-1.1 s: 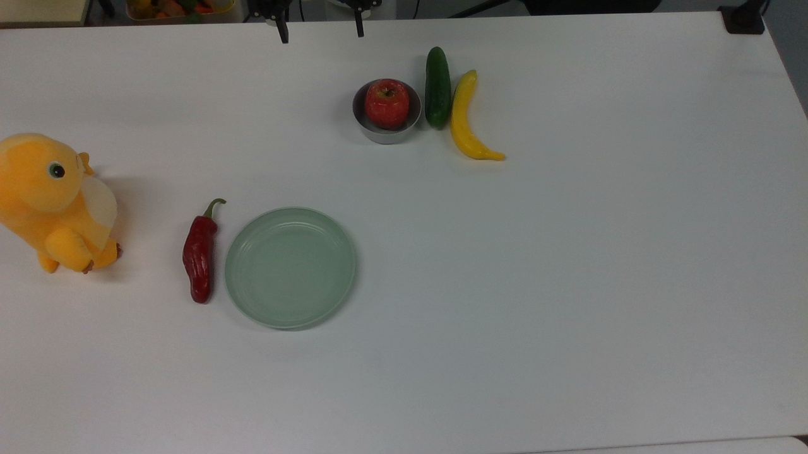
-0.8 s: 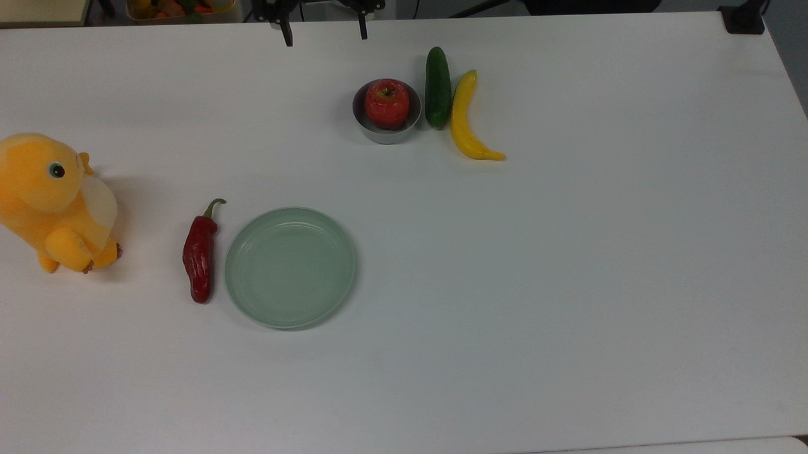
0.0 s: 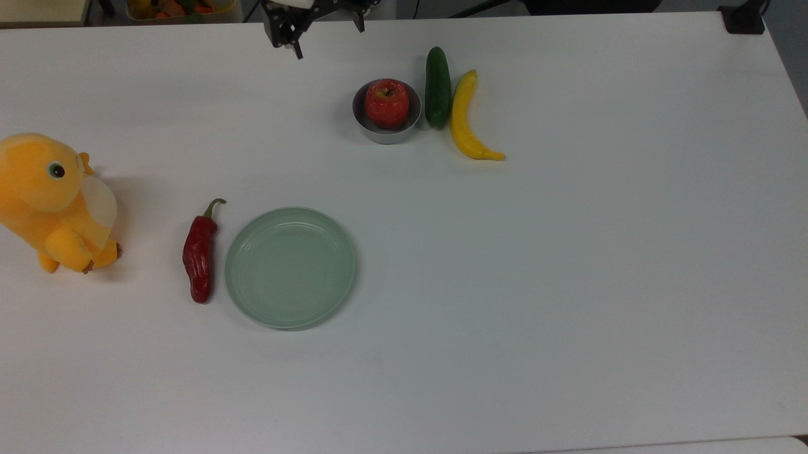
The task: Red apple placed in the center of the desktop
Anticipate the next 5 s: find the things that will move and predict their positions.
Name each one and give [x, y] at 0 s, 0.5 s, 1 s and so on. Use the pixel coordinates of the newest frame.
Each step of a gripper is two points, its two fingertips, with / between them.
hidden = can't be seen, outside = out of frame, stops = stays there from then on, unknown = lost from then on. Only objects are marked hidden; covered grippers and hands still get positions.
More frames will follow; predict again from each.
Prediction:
red apple: [388, 105] [388, 105] [388, 105] [388, 105] [389, 106] [389, 105] [386, 91] [380, 62] [355, 72] [349, 125] [351, 183]
black two-finger gripper: [300, 58]/[362, 32] [340, 64]/[391, 34] [357, 93]/[404, 66] [362, 110]/[407, 86] [366, 112]/[408, 89] [369, 111]/[408, 89] [365, 99]/[406, 75] [356, 72]/[401, 45] [330, 83]/[380, 57] [325, 134]/[373, 111] [330, 191]/[374, 170]

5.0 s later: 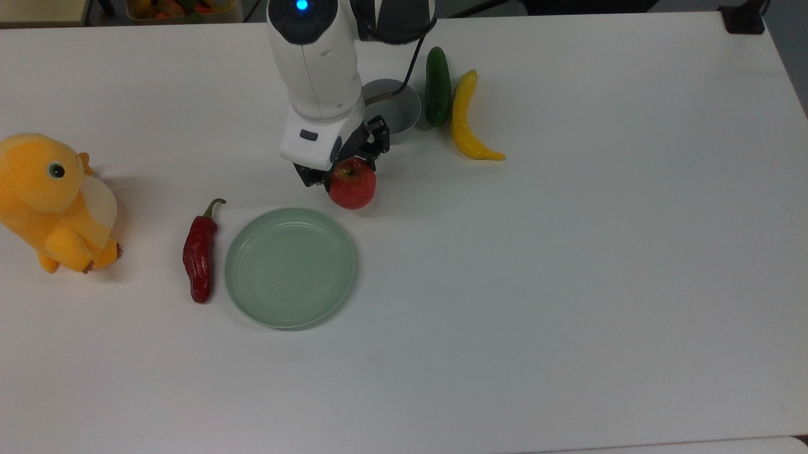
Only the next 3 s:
black two-finger gripper: [330, 190]/[374, 170] [335, 201]/[379, 180] [335, 201]/[380, 180] [333, 201]/[383, 178] [327, 194]/[385, 172] [318, 145]/[384, 132] [303, 73]/[376, 71]

